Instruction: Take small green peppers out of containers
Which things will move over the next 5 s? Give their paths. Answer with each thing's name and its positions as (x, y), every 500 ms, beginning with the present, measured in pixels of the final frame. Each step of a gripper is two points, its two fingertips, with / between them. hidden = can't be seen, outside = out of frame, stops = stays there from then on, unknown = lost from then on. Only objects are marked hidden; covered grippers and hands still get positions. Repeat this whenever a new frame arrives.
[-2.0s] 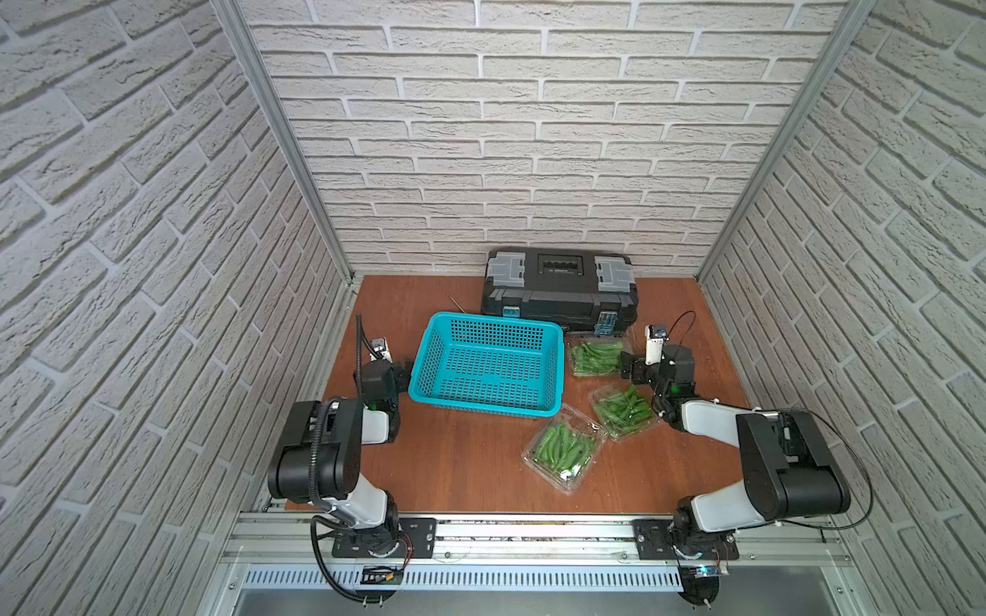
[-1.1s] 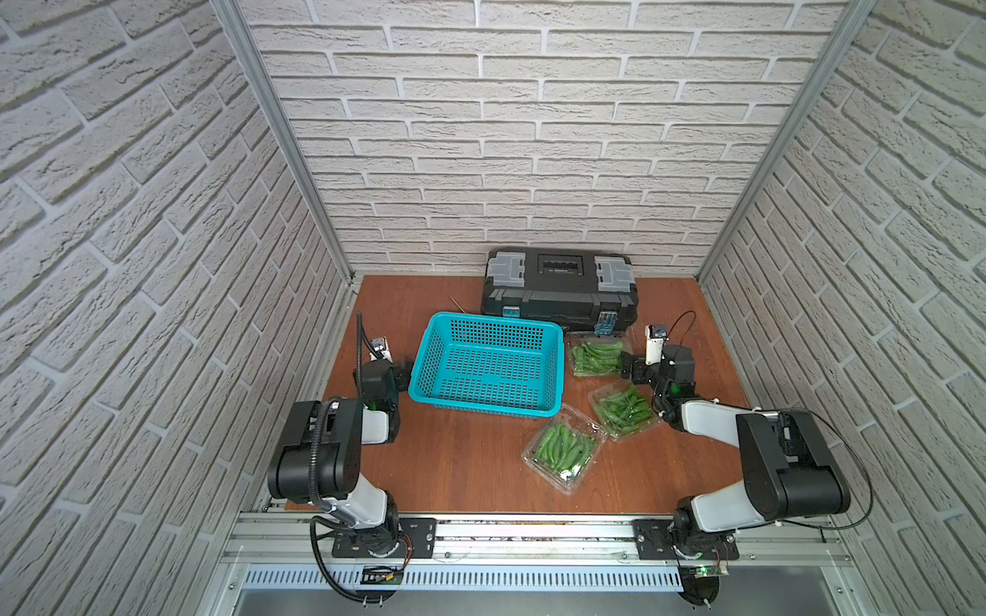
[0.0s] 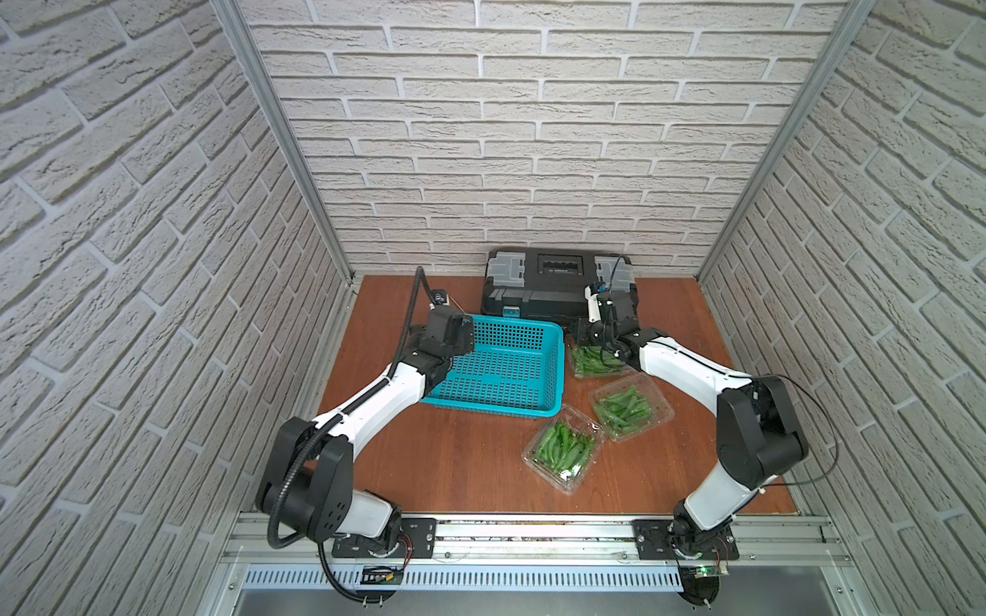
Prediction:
teal plastic basket: (488, 365) (488, 365) (488, 363) (488, 357) (484, 354) (484, 354) (484, 354) (480, 354) (456, 356) (408, 356) (408, 356)
robot's left gripper: (426, 332)/(463, 327) (462, 345)/(496, 343) (472, 344)/(504, 340) (455, 349)/(485, 338) (432, 338)/(463, 324) (478, 334)/(512, 332) (500, 337)/(532, 337) (527, 342)/(559, 347) (502, 342)/(535, 345) (494, 350)/(528, 362) (497, 401)/(529, 413)
robot's right gripper: (571, 323)/(583, 323) (551, 307)/(561, 308) (554, 303)/(565, 305) (564, 369)/(576, 366) (583, 432)/(599, 428) (582, 453)/(598, 452) (561, 419)/(575, 416) (563, 402)/(579, 399) (563, 405)/(579, 401) (562, 420)/(577, 416) (563, 432)/(577, 428)

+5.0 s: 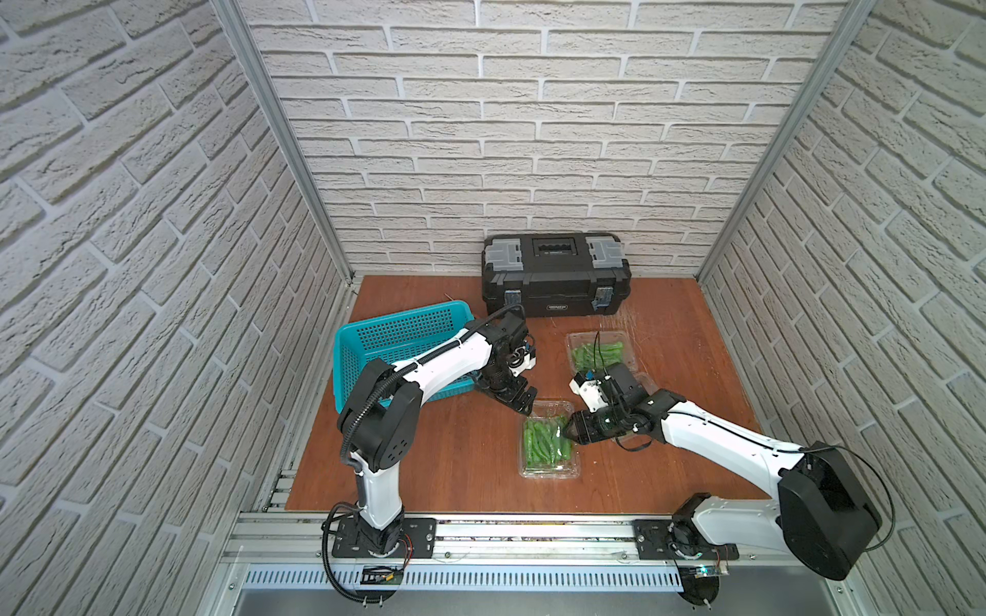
teal plastic basket: (408, 356) (408, 357) (408, 357) (393, 360) (387, 360) (384, 360) (380, 360) (379, 360) (354, 350) stops
clear clamshell pepper container: (549, 439) (539, 434) (529, 415) (529, 411) (527, 408) (524, 403) stops
small green pepper: (549, 434) (539, 430) (528, 409) (528, 405) (527, 402) (524, 398) stops
small green pepper: (559, 440) (549, 436) (538, 413) (539, 408) (537, 406) (533, 404) stops
robot's left gripper: (497, 401)/(529, 413) (512, 399)/(539, 402) (524, 360)/(552, 365) (474, 373)/(507, 387) (475, 381)/(508, 388) (487, 402)/(518, 408) (503, 381)/(532, 387) (463, 386)/(492, 408) (437, 368)/(470, 384) (483, 358)/(514, 377) (513, 367)/(541, 390)
robot's right gripper: (563, 432)/(577, 428) (552, 426)/(565, 423) (540, 400)/(553, 398) (545, 396)/(558, 393) (546, 399)/(558, 395) (546, 405)/(559, 401) (537, 407)/(548, 403) (543, 394)/(556, 390) stops

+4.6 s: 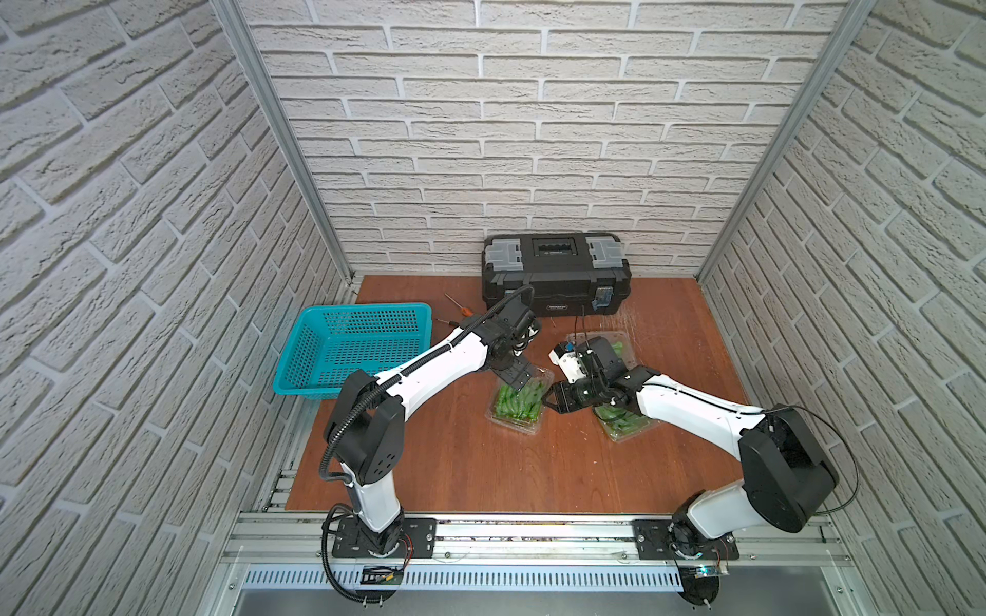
robot's left gripper: (492, 358)/(523, 378) (517, 368)/(545, 392) (518, 375)/(544, 403) (516, 375)/(541, 404) (495, 361)/(528, 376) (488, 374)/(521, 381) (496, 375)/(528, 382) (502, 375)/(533, 383) (500, 369)/(530, 384) (513, 364)/(540, 389) (516, 364)/(542, 391)

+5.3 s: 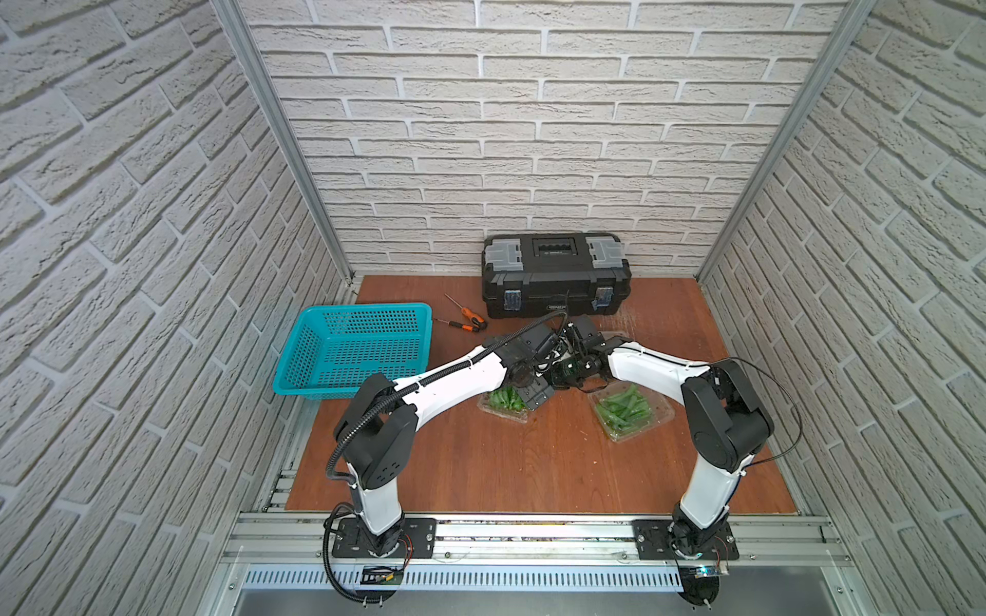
teal plastic basket: (354, 350) (354, 350) (354, 350) (354, 350) (354, 350) (354, 350) (363, 350) (373, 351) stops
clear clamshell pepper container: (508, 388) (508, 387) (513, 380) (514, 383) (513, 401) (512, 411) stops
small green pepper: (508, 391) hidden hidden (523, 386) (530, 396) stops
small green pepper: (516, 397) hidden hidden (529, 390) (539, 399) (545, 405) stops
robot's left gripper: (516, 369)/(541, 396) (507, 366)/(532, 394) (498, 356)/(525, 382) (480, 345)/(513, 361) (430, 332)/(470, 331) (393, 341)/(429, 325) (419, 357)/(453, 345) (446, 349)/(479, 341) (450, 340)/(483, 329) stops
robot's right gripper: (537, 383)/(537, 383) (535, 384)/(535, 384) (536, 385)/(536, 385) (539, 389)/(539, 389) (553, 394)/(556, 394) (558, 377)/(566, 376) (535, 402)/(541, 399) (533, 400)/(541, 396) (524, 398)/(532, 394) stops

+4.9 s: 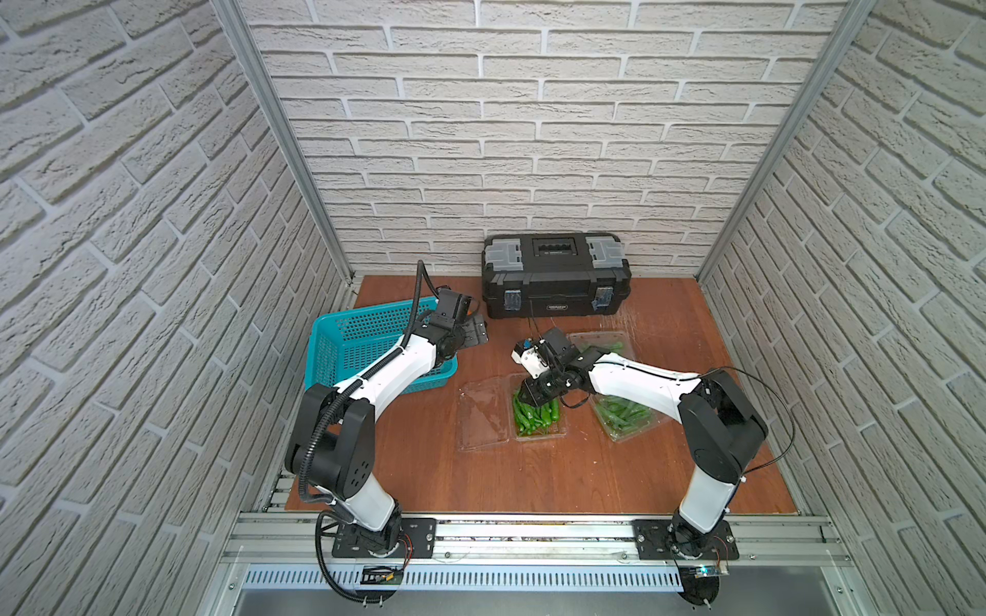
teal plastic basket: (380, 350) (383, 349) (401, 347) stops
small green pepper: (535, 402) (534, 402) (532, 400) (515, 374) hidden hidden hidden (539, 394) (539, 394) (529, 364) (489, 337)
robot's left gripper: (445, 340)/(478, 328) (448, 347)/(480, 335) (467, 345)/(499, 336) (471, 335)/(503, 326) (415, 325)/(450, 308) (425, 320)/(463, 309) (497, 346)/(531, 354) (478, 340)/(513, 340) (472, 340)/(507, 338) (455, 340)/(490, 333) (418, 346)/(453, 331)
robot's right gripper: (519, 397)/(525, 394) (517, 398)/(523, 395) (522, 396)/(524, 396) (524, 377)/(526, 376) (464, 343)/(466, 342) (465, 340)/(472, 336) (536, 365)/(542, 363) (541, 384)/(549, 382) (543, 391)/(547, 390) (539, 374)/(542, 373) (479, 327)/(482, 326)

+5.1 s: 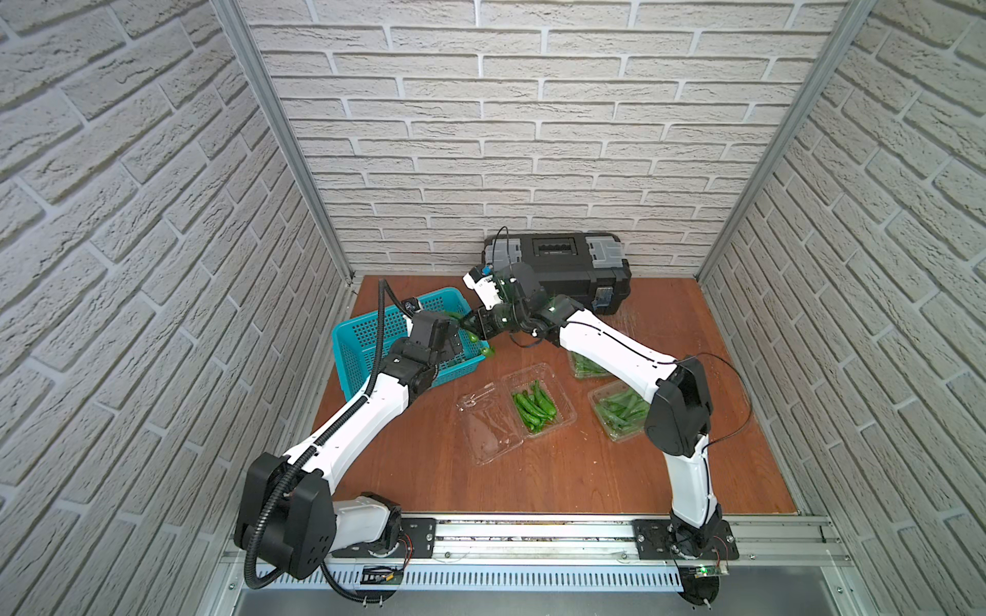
small green pepper: (471, 331) hidden (427, 345) (427, 345) (427, 345) (427, 345) (427, 345) (427, 345) (431, 353) hidden hidden
small green pepper: (544, 400) (544, 400) (544, 400) (544, 400) (544, 403) (541, 404) (536, 398) (522, 376) (464, 325) (453, 353) (454, 356)
robot's left gripper: (412, 348)/(448, 333) (407, 356)/(443, 341) (492, 349)/(526, 361) (525, 377)/(551, 396) (532, 381)/(552, 395) (534, 390)/(540, 395) (542, 382)/(542, 382) (526, 345)/(526, 346) (440, 308)/(440, 308) (411, 348)/(439, 327) (438, 345)/(468, 328)
robot's right gripper: (463, 321)/(466, 319) (440, 320)/(447, 317) (530, 316)/(537, 316) (567, 343)/(573, 343) (570, 340)/(576, 341) (571, 342)/(577, 343) (571, 342)/(577, 343) (566, 344)/(572, 345) (520, 379)/(525, 377) (514, 392)/(520, 389) (516, 390)/(524, 386)

